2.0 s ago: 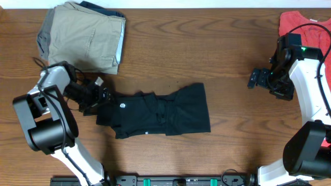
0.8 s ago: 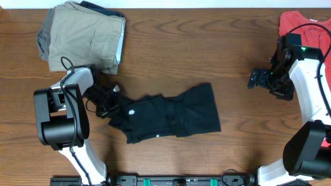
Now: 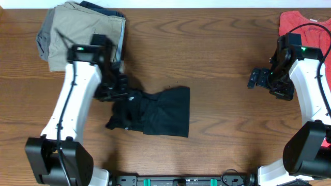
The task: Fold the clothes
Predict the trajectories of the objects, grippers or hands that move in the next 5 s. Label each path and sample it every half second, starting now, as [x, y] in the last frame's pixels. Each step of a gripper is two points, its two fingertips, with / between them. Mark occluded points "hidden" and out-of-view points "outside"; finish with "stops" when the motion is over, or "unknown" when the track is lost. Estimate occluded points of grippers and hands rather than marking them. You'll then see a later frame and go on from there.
black polo shirt: [153, 112] [165, 113] [170, 114] [171, 115] [170, 115] [170, 115] [170, 116] [171, 115] [172, 115] [175, 114] [175, 114]
robot's left gripper: [126, 96]/[126, 96] [167, 103]/[167, 103] [175, 112]/[181, 113] [181, 117]/[193, 118] [174, 109]/[182, 111] [174, 114]/[179, 115] [190, 137]/[192, 138] [199, 114]/[201, 115] [190, 110]/[192, 111] [198, 103]/[200, 104] [199, 97]/[202, 98]

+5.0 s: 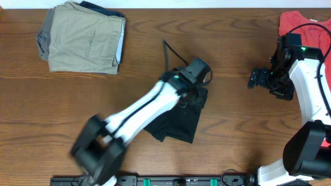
black polo shirt: [175, 114] [173, 115] [174, 116] [174, 117] [174, 117] [174, 117] [178, 117] [175, 109] [157, 86] [133, 56] [114, 30]
robot's left gripper: [199, 97]/[202, 98] [177, 110]/[180, 110] [186, 125]/[190, 125] [179, 109]/[198, 114] [113, 95]/[133, 91] [134, 108]/[148, 105] [158, 112]/[170, 112] [163, 112]/[164, 112] [140, 65]/[142, 65] [113, 40]/[115, 40] [104, 27]/[105, 27]

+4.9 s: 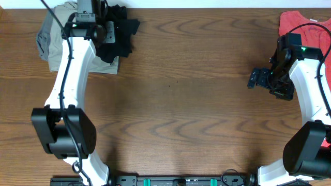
black polo shirt: [114, 33] [114, 26] [96, 30] [90, 34] [87, 37] stops
robot's left gripper: [103, 29]/[105, 29] [102, 21]/[104, 21] [82, 29]/[84, 29] [43, 45]/[65, 35] [56, 20]/[60, 18] [79, 45]/[86, 42] [63, 28]/[85, 20] [80, 76]/[105, 69] [103, 131]/[127, 127] [103, 116]/[127, 114] [114, 100]/[138, 113]

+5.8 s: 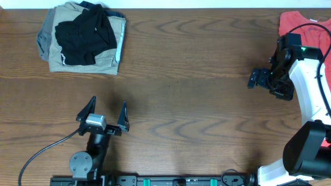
robot's left gripper: [95, 96]/[124, 102] [93, 102]/[120, 104] stops
robot's right gripper: [250, 87]/[276, 97] [250, 87]/[276, 97] [250, 87]/[276, 97] [250, 87]/[276, 97] [250, 87]/[276, 97] [239, 85]/[266, 91] [236, 79]/[267, 80] [231, 101]/[257, 98] [228, 108]/[253, 103] [234, 103]/[262, 97] [235, 105]/[262, 101]

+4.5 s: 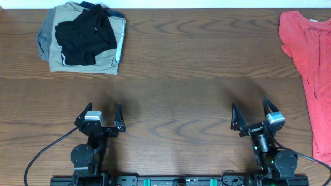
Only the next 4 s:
robot's right gripper: [234, 103]/[262, 97] [235, 105]/[262, 101] [239, 104]/[266, 102] stops

